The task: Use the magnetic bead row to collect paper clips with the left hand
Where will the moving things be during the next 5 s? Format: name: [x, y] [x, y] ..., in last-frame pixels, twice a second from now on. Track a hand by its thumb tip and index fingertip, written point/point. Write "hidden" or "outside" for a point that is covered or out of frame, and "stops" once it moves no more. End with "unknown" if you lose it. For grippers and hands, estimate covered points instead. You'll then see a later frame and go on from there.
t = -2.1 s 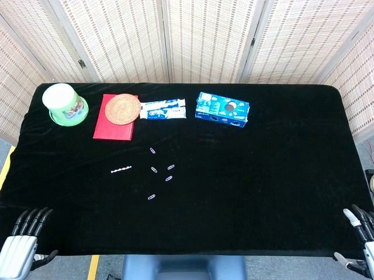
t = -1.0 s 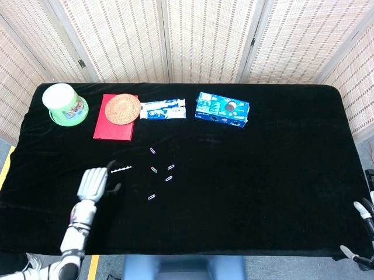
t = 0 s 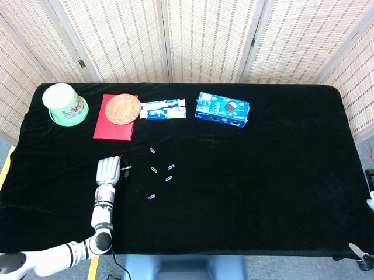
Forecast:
magnetic bead row: [121, 170] [121, 170] [121, 170] [121, 170] [124, 170] [131, 172] [136, 177] [145, 190] [147, 195] [146, 194] [145, 192]
left hand: [127, 171]/[125, 160] [128, 170]/[127, 163] [128, 170]/[127, 165] [128, 170]/[127, 165] [132, 171]/[130, 165] [138, 174]/[136, 168] [142, 179]/[140, 173] [151, 192]/[149, 186] [153, 197]/[152, 191] [152, 196]/[151, 191] [151, 194]/[150, 188]
right hand: [349, 244]/[367, 201] [349, 244]/[367, 201] [349, 244]/[367, 201] [349, 244]/[366, 201] [347, 245]/[364, 201] [348, 246]/[365, 202] [346, 248]/[362, 203] [345, 251]/[360, 207] stops

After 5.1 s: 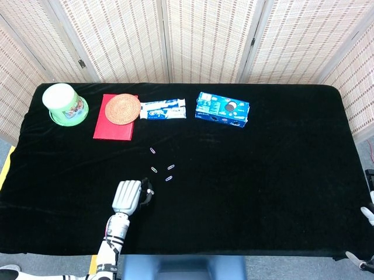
magnetic bead row: [145, 191] [147, 178] [147, 171] [150, 168] [151, 170] [156, 179] [161, 180] [163, 177] [163, 176] [149, 169] [137, 168]
paper clip: [152, 192] [154, 180] [154, 172] [157, 169] [158, 171] [162, 180] [167, 181] [169, 178] [170, 178] [157, 170] [144, 170]
paper clip: [154, 170] [154, 170] [154, 170] [155, 170] [156, 171] [161, 180] [165, 182] [168, 179] [169, 178] [156, 170] [144, 171]
paper clip: [169, 178] [169, 178] [169, 178] [169, 178] [169, 178] [169, 178] [169, 178] [168, 178] [168, 179] [155, 171] [144, 171]
left hand: [151, 193]/[150, 188] [152, 181]/[151, 175] [153, 173]/[152, 167] [156, 170]/[155, 164] [157, 172]/[156, 166] [162, 181]/[161, 175] [166, 182]/[166, 176] [169, 179]/[168, 173] [169, 178]/[169, 173] [155, 171]/[154, 165] [142, 171]/[141, 164]
right hand: [346, 252]/[361, 208] [347, 250]/[362, 206] [348, 248]/[364, 204] [349, 247]/[366, 203] [349, 247]/[366, 203] [349, 252]/[367, 208] [352, 254]/[370, 210] [355, 253]/[373, 209] [357, 253]/[373, 209] [354, 253]/[373, 209] [351, 253]/[368, 209]

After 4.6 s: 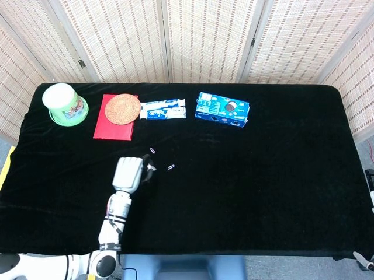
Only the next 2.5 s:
magnetic bead row: [146, 167] [135, 169] [142, 172] [150, 174] stops
paper clip: [153, 169] [142, 171] [138, 173] stops
paper clip: [153, 169] [142, 171] [138, 172] stops
paper clip: [152, 169] [141, 172] stops
left hand: [151, 170]/[150, 163] [139, 171]/[138, 165] [137, 177]/[133, 152] [131, 190]/[128, 150] [93, 223]/[95, 182] [58, 241]/[53, 201]
right hand: [354, 253]/[372, 209] [350, 253]/[367, 208] [348, 253]/[365, 209] [348, 254]/[365, 209] [349, 253]/[366, 208] [346, 251]/[362, 207]

